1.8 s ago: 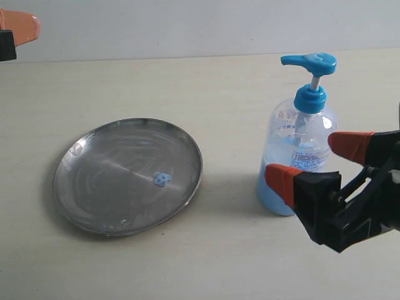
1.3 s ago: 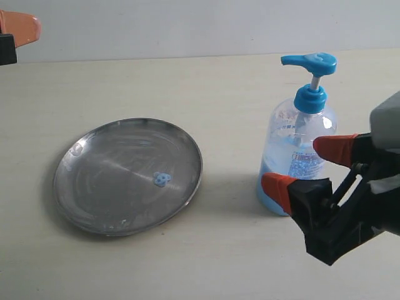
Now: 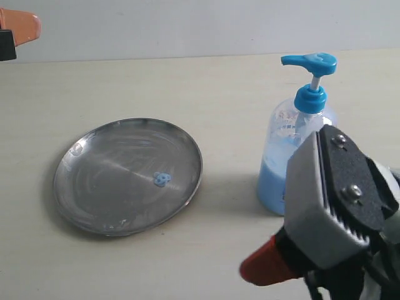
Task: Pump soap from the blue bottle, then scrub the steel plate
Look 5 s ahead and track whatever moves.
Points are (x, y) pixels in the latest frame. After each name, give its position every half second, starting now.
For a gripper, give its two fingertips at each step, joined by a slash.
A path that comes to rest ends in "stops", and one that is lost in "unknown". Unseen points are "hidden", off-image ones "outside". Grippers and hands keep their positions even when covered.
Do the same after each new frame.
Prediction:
robot's left gripper: (31, 19)/(31, 19) (34, 31)/(35, 31) (63, 67)/(64, 67) (107, 131)/(107, 131) (164, 150)/(165, 150) (157, 160)/(157, 160) (162, 178)/(162, 179) (169, 178)/(169, 178) (173, 171)/(174, 171) (162, 186)/(162, 187) (175, 188)/(176, 188)
robot's right gripper: outside/(243, 276) (351, 181)/(395, 129) outside outside outside outside outside outside outside stops

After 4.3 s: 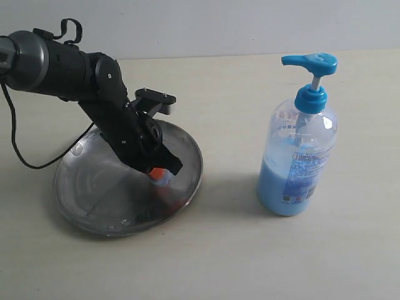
blue soap dollop: (161, 179) (159, 181) (157, 181) (157, 181) stops
robot's left gripper: (162, 178)/(163, 179) (169, 189)/(170, 189) (176, 179)/(176, 179) (163, 179)/(164, 179) (156, 201)/(157, 201) (176, 178)/(176, 178) (150, 185)/(151, 185) (171, 185)/(172, 185) (162, 171)/(162, 171) (152, 183)/(153, 184) (172, 179)/(172, 179)

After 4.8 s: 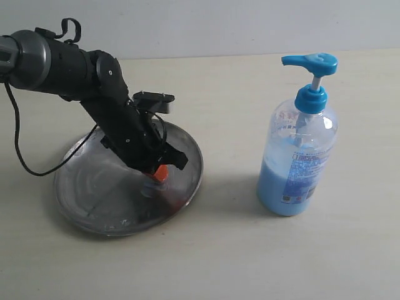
robot's left gripper: (165, 186)/(165, 186) (167, 173)/(167, 173) (155, 185)/(155, 185) (175, 182)/(175, 182) (169, 171)/(170, 172) (156, 183)/(157, 183) (154, 193)/(154, 193) (172, 181)/(172, 181) (166, 171)/(167, 171) (152, 171)/(153, 171) (143, 185)/(143, 186)

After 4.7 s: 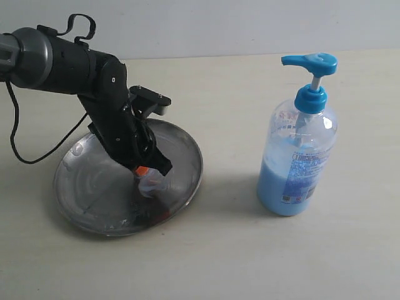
robot's left gripper: (144, 179)/(144, 179) (154, 190)/(154, 190) (173, 181)/(173, 181) (160, 166)/(160, 167) (155, 174)/(156, 174) (157, 183)/(158, 183) (144, 179)/(145, 179) (157, 189)/(157, 189) (152, 186)/(153, 186) (153, 159)/(154, 160) (154, 105)/(155, 106)

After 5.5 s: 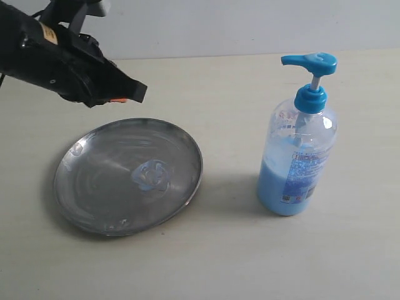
robot's left gripper: (130, 93)/(131, 93) (46, 49)/(47, 50) outside outside outside outside outside outside outside outside outside
robot's right gripper: outside (345, 161)/(346, 160) stops

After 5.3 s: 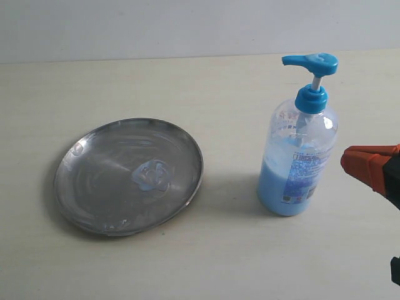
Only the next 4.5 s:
robot's right gripper: (345, 161)/(345, 160) (316, 200)/(316, 200) (340, 168)/(340, 168) outside outside outside outside stops

